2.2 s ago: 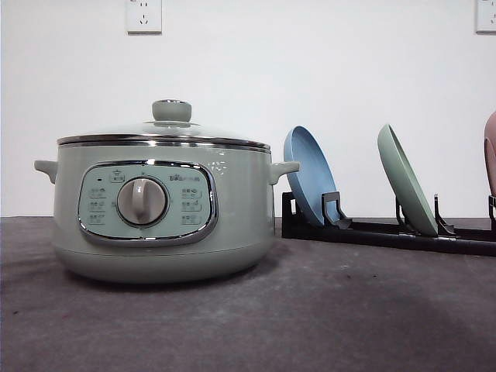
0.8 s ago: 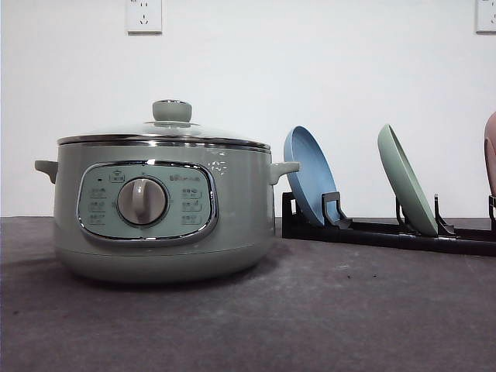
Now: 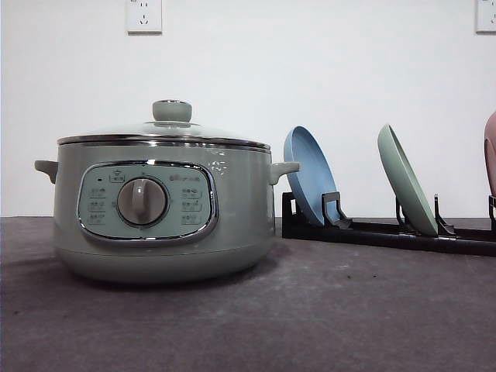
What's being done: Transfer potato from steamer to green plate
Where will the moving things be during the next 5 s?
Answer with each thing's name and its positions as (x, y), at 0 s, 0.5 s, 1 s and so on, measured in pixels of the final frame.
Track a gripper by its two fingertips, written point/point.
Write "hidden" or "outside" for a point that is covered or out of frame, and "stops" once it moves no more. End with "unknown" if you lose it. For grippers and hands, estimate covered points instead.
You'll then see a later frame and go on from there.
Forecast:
green plate: (408, 181) (408, 181) (408, 181) (408, 181) (408, 181) (408, 181) (408, 181) (407, 180) (403, 124) (431, 39) hidden
right gripper: outside outside (355, 23)/(413, 70) (356, 60)/(410, 96) (363, 102)/(401, 125) (370, 118)/(395, 133) (374, 126)/(393, 136) (375, 133)/(390, 134) (378, 74)/(390, 71) outside outside

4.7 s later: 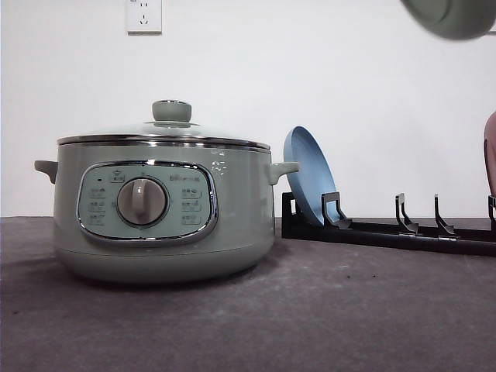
green plate: (451, 8) hidden (442, 62) (438, 236) (428, 266) (418, 296) (415, 308) stops
right gripper: outside outside (442, 2)/(461, 0) (443, 228)/(463, 217) (407, 274)/(427, 257) (371, 321)/(390, 298) (278, 133)/(351, 150) outside outside outside outside

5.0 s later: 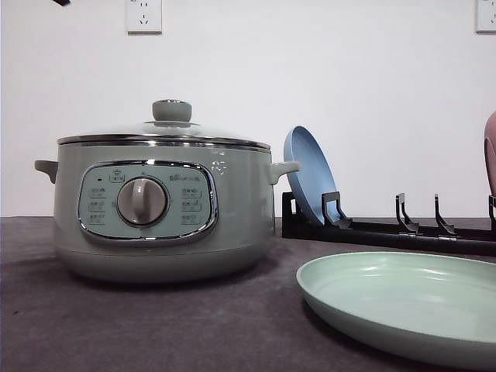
glass steamer lid: (165, 131) (165, 131) (165, 131) (165, 131) (164, 129) (162, 125) (122, 78) (68, 52) (45, 50) (28, 52) (12, 54)
left gripper: (66, 5)/(128, 0) (120, 64)/(184, 41) (150, 116)/(211, 100) (153, 121)/(199, 112) (156, 117)/(194, 110) (153, 107)/(189, 101) (114, 56)/(151, 51) (58, 27)/(95, 24) (33, 24)/(68, 22) (17, 26)/(47, 24) (0, 28)/(26, 26)

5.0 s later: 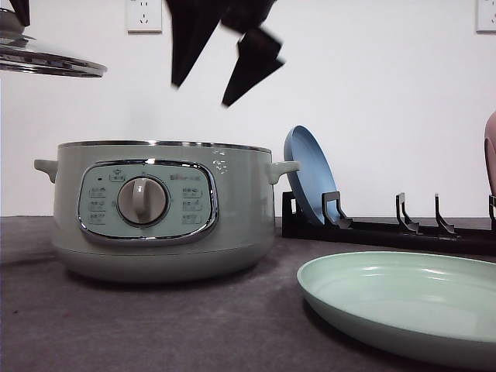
brown potato: hidden hidden hidden hidden (191, 142) hidden hidden (453, 219) (445, 257) (446, 277) (447, 283)
right gripper: (175, 86)/(225, 105) (159, 162)/(206, 175) (150, 194)/(194, 205) (157, 203)/(182, 208) (172, 150)/(200, 144) outside outside (428, 232)/(477, 226) (410, 271)/(464, 261) (409, 290)/(464, 278) (386, 190)/(458, 198)

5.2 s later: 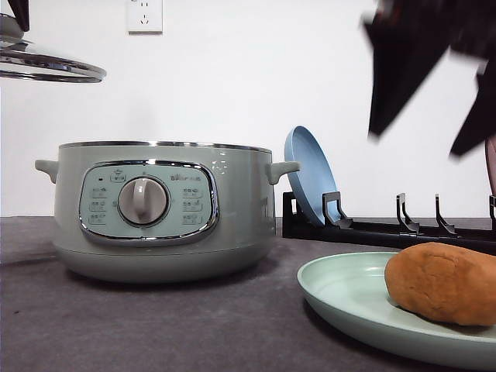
glass steamer lid: (11, 60) (18, 59) (37, 57) (78, 49) (121, 40) (144, 55) (150, 91) (156, 120) (160, 123) (164, 128) (166, 129)
left gripper: (0, 33)/(26, 31) (1, 33)/(39, 30) (23, 30)/(63, 28) (68, 23)/(108, 20) (110, 12)/(152, 8) (133, 28)/(174, 24) (141, 68)/(180, 64) (149, 99)/(186, 97) (152, 104)/(190, 101) (156, 114)/(193, 111) (158, 115)/(195, 112)

